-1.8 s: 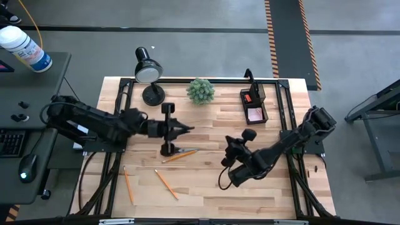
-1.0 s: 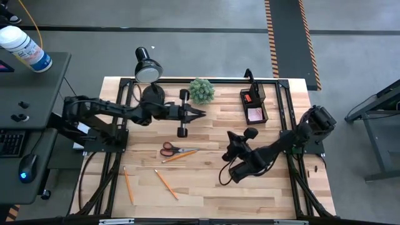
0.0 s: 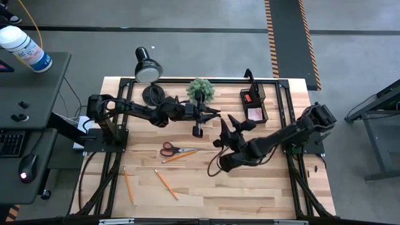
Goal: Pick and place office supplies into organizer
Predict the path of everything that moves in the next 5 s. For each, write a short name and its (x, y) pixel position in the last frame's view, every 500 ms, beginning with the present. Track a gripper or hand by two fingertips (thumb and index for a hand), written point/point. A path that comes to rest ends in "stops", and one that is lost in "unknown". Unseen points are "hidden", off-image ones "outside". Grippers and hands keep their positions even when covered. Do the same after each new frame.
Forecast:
black pen: (216, 114) (216, 114) (217, 114) (221, 112) (237, 97) (252, 82) (261, 75) (260, 81) (259, 87) hidden (257, 92)
robot's left gripper: (220, 113)/(220, 114) (220, 114)/(220, 114) (220, 114)/(220, 115) (221, 113)/(221, 116) (221, 121)/(220, 125) (220, 127)/(219, 129) (219, 128)/(219, 131) (220, 126)/(219, 129) (220, 126)/(219, 129) (218, 128)/(217, 131) (199, 138)/(198, 141)
robot's right gripper: (222, 118)/(228, 114) (215, 114)/(221, 109) (217, 111)/(218, 111) (221, 108)/(221, 108) (240, 89)/(241, 88) (263, 78)/(264, 77) (259, 84)/(260, 84) (259, 89)/(260, 89) (257, 90)/(260, 89) (243, 83)/(246, 82) (224, 122)/(225, 120)

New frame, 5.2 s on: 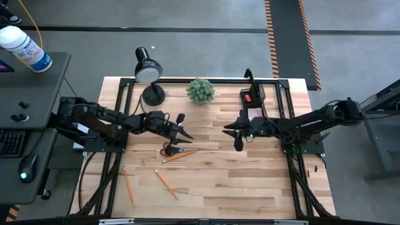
robot's left gripper: (193, 140)/(192, 142) (185, 151)/(184, 154) (177, 149)/(177, 151) (169, 150)/(168, 152) (167, 148)/(166, 150) (167, 149)/(166, 152) (168, 145)/(167, 153) (169, 145)/(167, 152) (168, 148)/(167, 152) (168, 149)/(168, 151) (173, 145)/(172, 147)
robot's right gripper: (222, 131)/(222, 128) (209, 151)/(209, 148) (186, 153)/(186, 150) (180, 154)/(180, 150) (180, 154)/(180, 151) (180, 154)/(180, 151) (180, 154)/(180, 151) (180, 154)/(180, 151) (180, 157)/(180, 153) (180, 158)/(180, 154) (187, 154)/(187, 150)

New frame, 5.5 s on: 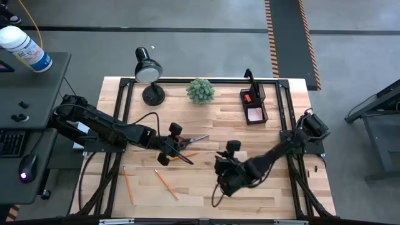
scissors with red and black handles: (188, 141) (188, 141) (187, 141) (187, 142) (192, 144) (203, 135) (214, 112) (223, 91) (228, 81) (235, 82) (241, 81)
robot's left gripper: (183, 145)/(183, 145) (177, 149)/(175, 152) (178, 146)/(177, 149) (179, 148)/(178, 151) (179, 148)/(179, 149) (188, 143)/(188, 143) (200, 120)/(200, 120) (206, 85)/(206, 85) (210, 78)/(210, 78) (225, 72)/(225, 72) (232, 70)/(232, 70)
robot's right gripper: (216, 155)/(216, 151) (220, 158)/(221, 154) (220, 155)/(221, 152) (220, 155)/(221, 152) (219, 155)/(221, 151) (222, 155)/(223, 152) (224, 154)/(226, 151) (224, 156)/(226, 153) (229, 142)/(230, 140) (246, 141)/(246, 141) (245, 137)/(245, 137)

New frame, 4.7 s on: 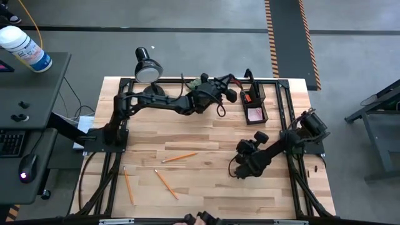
scissors with red and black handles: (239, 85) (243, 79) (247, 77) (250, 81) (251, 86) (252, 88) (252, 86) (251, 83) (251, 80) (252, 86) (252, 88)
human hand on the left: (195, 224)/(204, 222) (206, 223)/(216, 217) (215, 223)/(225, 215) (221, 221)/(231, 214) (228, 219)/(238, 217) (228, 220)/(239, 218) (226, 215)/(236, 213) (222, 210)/(234, 207) (219, 204)/(231, 201) (225, 204)/(236, 201) (231, 205)/(243, 200)
robot's left gripper: (230, 74)/(230, 74) (234, 67)/(234, 67) (239, 67)/(239, 66) (246, 68)/(246, 68) (250, 75)/(250, 75) (250, 79)/(250, 79) (251, 77)/(251, 77) (246, 67)/(246, 67) (245, 66)/(245, 66) (248, 71)/(248, 71) (249, 80)/(248, 79)
robot's right gripper: (246, 139)/(247, 139) (244, 138)/(244, 138) (239, 140)/(239, 140) (236, 140)/(236, 140) (235, 141)/(235, 141) (234, 141)/(234, 141) (234, 141)/(234, 141) (234, 140)/(234, 140) stops

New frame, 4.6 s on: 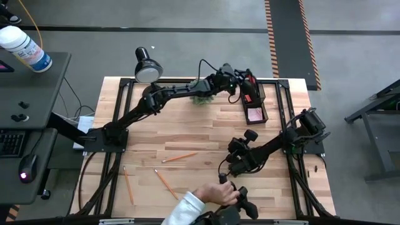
human hand on the left: (226, 204)/(237, 201) (231, 206)/(244, 200) (223, 208)/(234, 200) (207, 220)/(215, 215) outside outside outside outside outside outside outside
robot's left gripper: (249, 73)/(249, 73) (251, 81)/(248, 78) (255, 65)/(249, 61) (234, 48)/(229, 49) (238, 67)/(237, 67) (222, 97)/(222, 97) (196, 113)/(196, 113) (177, 126)/(177, 126) (165, 138)/(165, 138) (160, 151)/(160, 151) (162, 158)/(162, 159)
robot's right gripper: (234, 137)/(234, 137) (233, 137)/(233, 137) (233, 138)/(233, 138) (233, 138)/(233, 138) (233, 145)/(233, 145) (232, 148)/(232, 147) (223, 151)/(223, 151) (206, 157)/(206, 157) (200, 154)/(200, 154) (200, 154)/(200, 154) (201, 157)/(201, 157)

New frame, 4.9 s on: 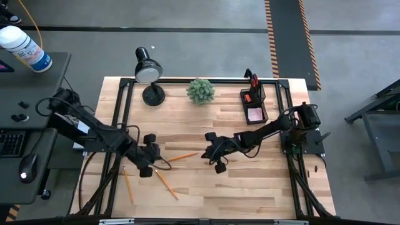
robot's right gripper: (201, 157)/(201, 157) (200, 155)/(200, 155) (200, 155)/(199, 154) (200, 156)/(200, 155) (200, 156)/(200, 155) (200, 158)/(200, 157) (200, 157)/(200, 157) (200, 157)/(200, 157) (200, 158)/(200, 157) (200, 158)/(200, 157) (199, 149)/(199, 148)

